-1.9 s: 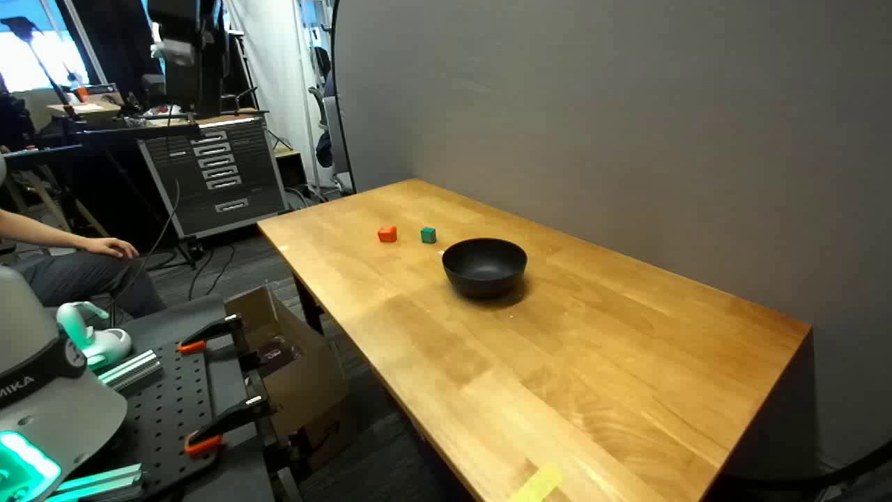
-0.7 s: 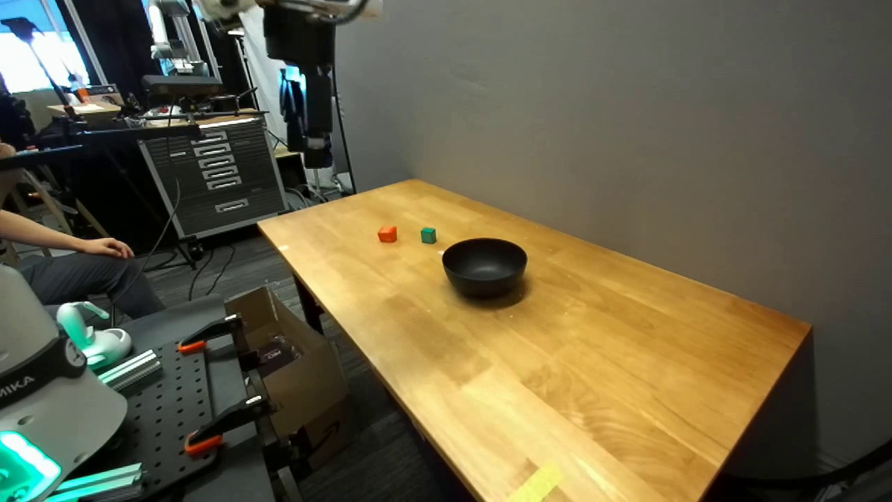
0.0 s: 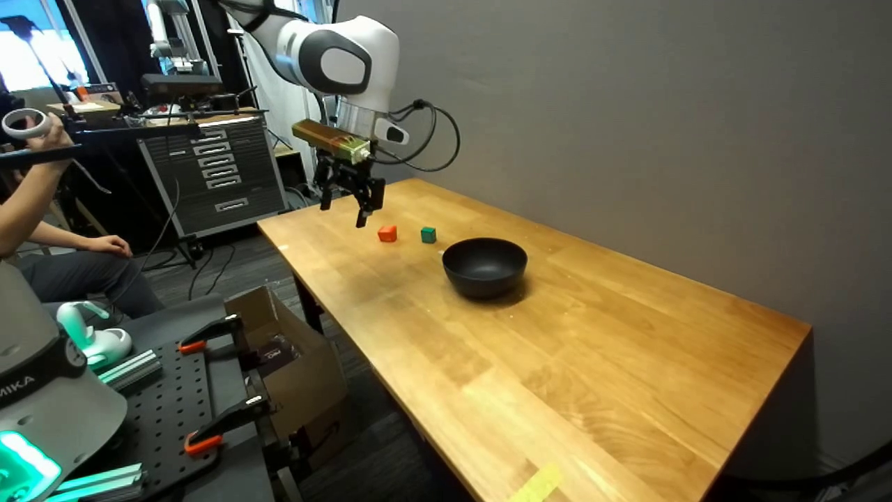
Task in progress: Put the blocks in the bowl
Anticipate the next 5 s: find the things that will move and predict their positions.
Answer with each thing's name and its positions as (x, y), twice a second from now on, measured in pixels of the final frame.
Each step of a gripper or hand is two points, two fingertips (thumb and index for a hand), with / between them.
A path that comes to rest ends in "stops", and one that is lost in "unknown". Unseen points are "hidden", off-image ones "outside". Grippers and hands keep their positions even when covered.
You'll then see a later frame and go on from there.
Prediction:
green block: (428, 236) (428, 236) (428, 236) (428, 236) (428, 236) (428, 236) (428, 236) (433, 240) (448, 239) (449, 227) (459, 224)
human hand on the left: (35, 121)/(53, 116) (40, 119)/(56, 112) (50, 117)/(65, 112) (68, 117)/(81, 115) (87, 117)/(97, 119) (95, 118)/(105, 121) (90, 121)/(96, 126) (61, 130)/(70, 131) (21, 137)/(33, 139) (6, 147)/(20, 152) (27, 154)/(46, 158)
gripper: (360, 227)/(327, 211) (373, 228)/(339, 215) (383, 229)/(348, 219) (413, 236)/(379, 231) (445, 245)/(413, 244) (446, 239)/(415, 238) (441, 239)/(420, 238) (438, 243)/(426, 242) (460, 248)/(448, 248) (461, 231)/(450, 232) (465, 233)/(454, 232)

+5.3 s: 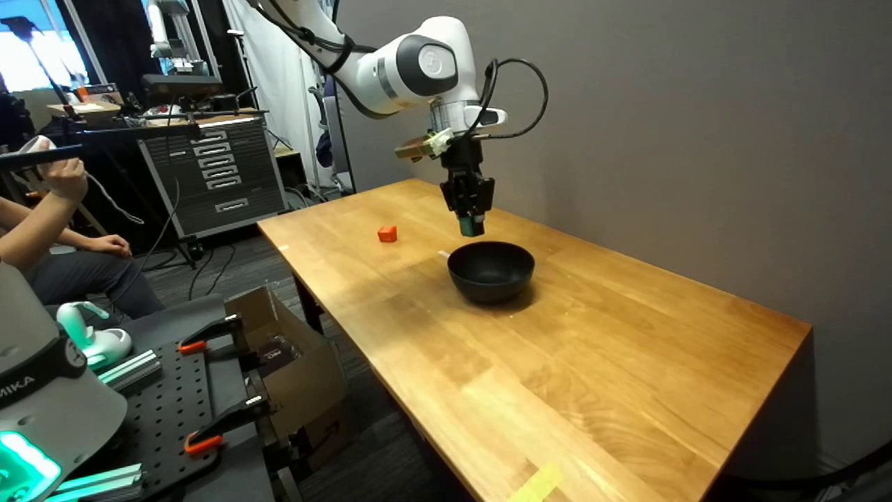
green block: (468, 226) (494, 266) (503, 272) stops
red block: (387, 234) (387, 234) (387, 234) (387, 234) (387, 234) (387, 234) (387, 234) (387, 234) (393, 236) (427, 228) (458, 231)
human hand on the left: (46, 158)/(67, 160) (37, 143)/(57, 142) (28, 137)/(45, 132) (18, 139)/(34, 134) (16, 130)/(30, 124) (29, 123)/(42, 120) (49, 122)/(61, 124) (64, 122)/(74, 128) (50, 125)/(61, 126) (29, 129)/(45, 130) (14, 138)/(29, 143)
gripper: (479, 235)/(468, 234) (470, 241)/(447, 233) (412, 231)/(390, 215) (367, 233)/(348, 215) (346, 241)/(325, 224) (360, 236)/(333, 226) (393, 240)/(364, 235) (404, 238)/(375, 234) (400, 240)/(386, 238) (433, 239)/(419, 238) (482, 224)/(469, 226)

